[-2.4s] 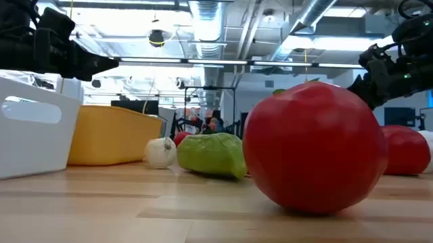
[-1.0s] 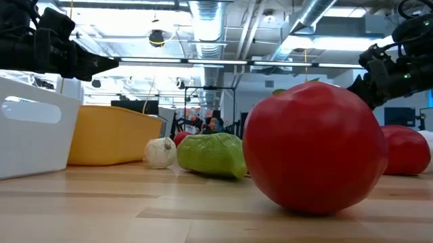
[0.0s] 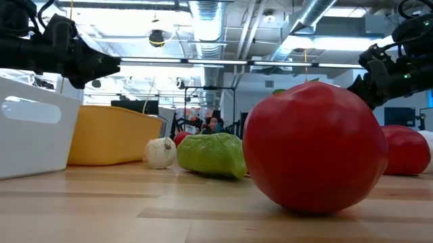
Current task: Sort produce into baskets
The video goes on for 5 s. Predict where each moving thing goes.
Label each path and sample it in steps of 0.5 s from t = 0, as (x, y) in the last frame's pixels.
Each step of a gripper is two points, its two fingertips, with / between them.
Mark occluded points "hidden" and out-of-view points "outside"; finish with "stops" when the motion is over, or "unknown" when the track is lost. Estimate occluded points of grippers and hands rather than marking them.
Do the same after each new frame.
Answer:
robot's left gripper: (120, 70)/(120, 64) (120, 53)/(122, 40) (163, 46)/(164, 39) (209, 81)/(203, 85) (220, 123)/(209, 130) (224, 133)/(214, 137) (228, 152)/(216, 158) (226, 145)/(220, 149) (186, 99)/(181, 97) (129, 85)/(126, 82) (67, 95)/(69, 95)
robot's right gripper: (327, 104)/(328, 105) (327, 104)/(328, 105) (327, 105)/(328, 105) (327, 104)/(328, 105) (327, 104)/(328, 105) (327, 104)/(327, 105) (327, 104)/(327, 105) (327, 102)/(327, 103) (325, 93)/(325, 95) (325, 93)/(325, 95) (324, 88)/(324, 91)

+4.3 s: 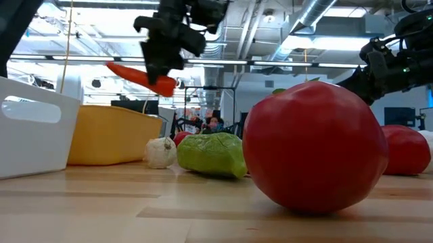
orange carrot: hidden hidden hidden hidden hidden hidden hidden hidden hidden (234, 98) (222, 79)
robot's left gripper: (155, 88)/(151, 85) (93, 90)/(93, 88) (44, 106)/(48, 107) (37, 107)/(41, 107) (47, 110)/(50, 109) (54, 111)/(58, 109) (55, 111)/(59, 109) (75, 103)/(77, 99) (164, 71)/(164, 69) (203, 68)/(206, 69) (213, 67)/(216, 69)
robot's right gripper: (325, 93)/(325, 96) (324, 92)/(325, 95) (322, 82)/(323, 85) (319, 74)/(324, 81) (306, 99)/(313, 101) (294, 129)/(297, 127) (296, 153)/(297, 150) (299, 159)/(300, 157) (279, 140)/(279, 138) (234, 104)/(235, 103) (223, 89)/(224, 88)

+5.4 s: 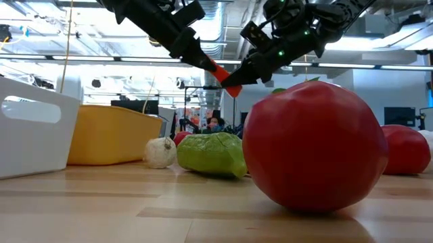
orange carrot: (222, 76) (222, 76) (177, 76) (129, 75) (75, 75) (46, 79) hidden hidden hidden hidden hidden
robot's left gripper: (213, 69)/(215, 70) (213, 69)/(214, 70) (196, 70)/(196, 70) (119, 67)/(118, 66) (76, 67)/(75, 65) (37, 84)/(36, 83) (28, 92)/(25, 92) (38, 95)/(36, 94) (43, 97)/(42, 96) (44, 97)/(42, 96) (48, 98)/(45, 96)
robot's right gripper: (221, 85)/(222, 84) (221, 85)/(222, 83) (223, 90)/(225, 88) (226, 94)/(227, 92) (227, 96)/(228, 94) (227, 96)/(229, 94) (235, 103)/(233, 100) (268, 105)/(256, 107) (272, 131)/(257, 129) (277, 158)/(261, 155) (264, 140)/(254, 139)

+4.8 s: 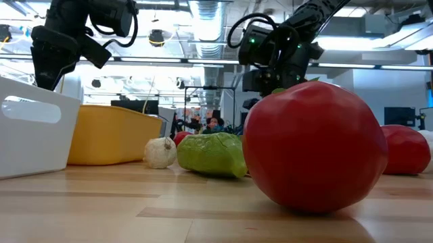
green cucumber: hidden (212, 107) (183, 74) (181, 70) (175, 63) (150, 52) (116, 72) hidden hidden hidden hidden
robot's left gripper: (46, 97)/(44, 96) (58, 93)/(54, 91) (120, 74)/(121, 68) (143, 78)/(139, 73) (134, 70)/(130, 66) (126, 56)/(124, 55) (116, 42)/(115, 41) (115, 42)/(113, 41) (126, 41)/(124, 37) (168, 49)/(160, 40) (205, 66)/(192, 56)
robot's right gripper: (271, 150)/(261, 148) (238, 116)/(230, 114) (205, 89)/(200, 84) (198, 82)/(196, 78) (199, 82)/(196, 79) (171, 74)/(171, 71) (135, 98)/(136, 93) (125, 101)/(127, 95) (154, 88)/(156, 86) (223, 82)/(226, 85) (260, 75)/(264, 79)

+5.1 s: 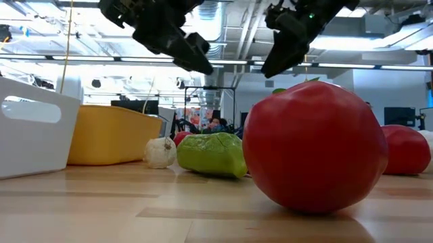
light green chayote squash: (212, 155) (212, 155) (212, 155) (212, 155) (212, 155) (214, 156) (215, 141) (207, 117) (157, 80) (113, 82) hidden
robot's left gripper: (210, 71)/(195, 61) (223, 121)/(205, 117) (224, 122)/(208, 118) (223, 123)/(203, 119) (216, 128)/(190, 127) (214, 148)/(187, 151) (211, 159)/(190, 164) (200, 114)/(182, 114) (150, 72)/(135, 68) (100, 79)/(89, 77) (89, 106)/(74, 111)
robot's right gripper: (262, 72)/(266, 78) (255, 74)/(259, 80) (255, 85)/(258, 89) (255, 84)/(258, 89) (255, 84)/(258, 89) (255, 84)/(258, 89) (255, 84)/(258, 89) (255, 84)/(259, 89) (255, 84)/(258, 89) (255, 84)/(258, 89) (256, 79)/(258, 85)

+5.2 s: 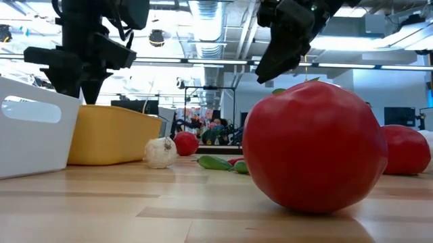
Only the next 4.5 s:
robot's left gripper: (91, 107)/(74, 112) (142, 71)/(134, 59) (169, 93)/(160, 86) (169, 140)/(156, 142) (169, 148)/(156, 150) (164, 160)/(155, 163) (151, 102)/(141, 99) outside outside outside
robot's right gripper: (257, 74)/(259, 82) (270, 52)/(268, 69) (284, 35)/(277, 57) (284, 35)/(277, 57) (284, 35)/(277, 58) (284, 36)/(277, 58) (285, 36)/(277, 58) (285, 36)/(277, 58) (285, 36)/(277, 58) (318, 59)/(311, 70)

